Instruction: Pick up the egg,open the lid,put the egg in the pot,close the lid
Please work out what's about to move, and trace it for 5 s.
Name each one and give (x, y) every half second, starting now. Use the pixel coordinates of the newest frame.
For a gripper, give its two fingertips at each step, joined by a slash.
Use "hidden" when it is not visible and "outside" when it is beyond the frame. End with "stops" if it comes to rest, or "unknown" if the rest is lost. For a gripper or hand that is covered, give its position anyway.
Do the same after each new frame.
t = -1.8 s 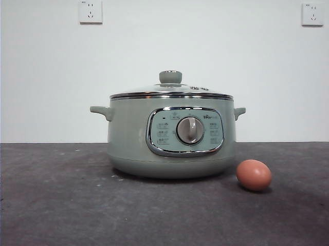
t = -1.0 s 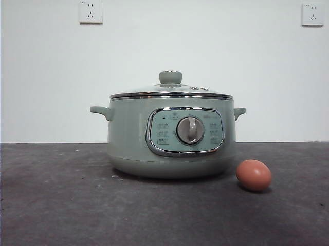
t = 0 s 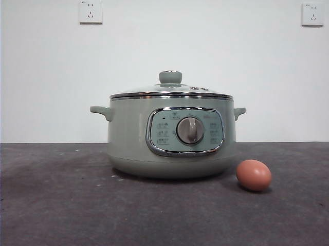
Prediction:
glass pot lid with green knob: (171, 89) (171, 89) (171, 89) (171, 89) (171, 89) (171, 89) (171, 89) (171, 88) (165, 71) hidden hidden
left gripper: outside outside outside outside (151, 71)/(180, 60) (156, 75)/(185, 64) (161, 80)/(186, 73) (162, 83)/(182, 79) (160, 82)/(181, 78) outside outside
right gripper: outside outside outside outside outside outside outside outside outside (288, 27)/(328, 36) (238, 112)/(283, 125)

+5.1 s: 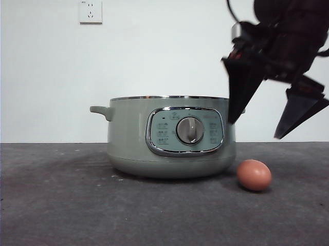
glass pot lid with green knob: hidden hidden hidden hidden hidden hidden hidden hidden hidden (157, 44) (165, 71)
brown egg: (254, 175) (254, 175) (256, 176) (251, 88) (215, 34) (172, 73) hidden hidden hidden hidden hidden
left gripper: outside outside outside outside outside outside outside outside outside (145, 27)/(170, 25) (155, 59)/(177, 56)
right gripper: (231, 124)/(277, 138) (235, 166)/(277, 172) (238, 181)/(273, 180) (234, 89)/(265, 91) (200, 32)/(227, 38) (160, 97)/(182, 101) (158, 132)/(184, 135) (163, 76)/(193, 82) outside outside outside

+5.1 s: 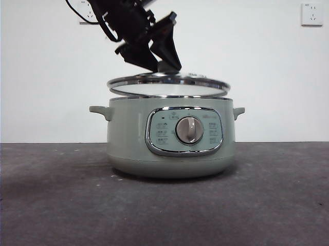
glass pot lid with green knob: (169, 82) (169, 86) (171, 88) stops
left gripper: (158, 72)/(180, 69) (159, 78)/(181, 75) (161, 82)/(182, 79) (159, 84)/(184, 79) (159, 83)/(182, 76) outside outside outside outside outside outside

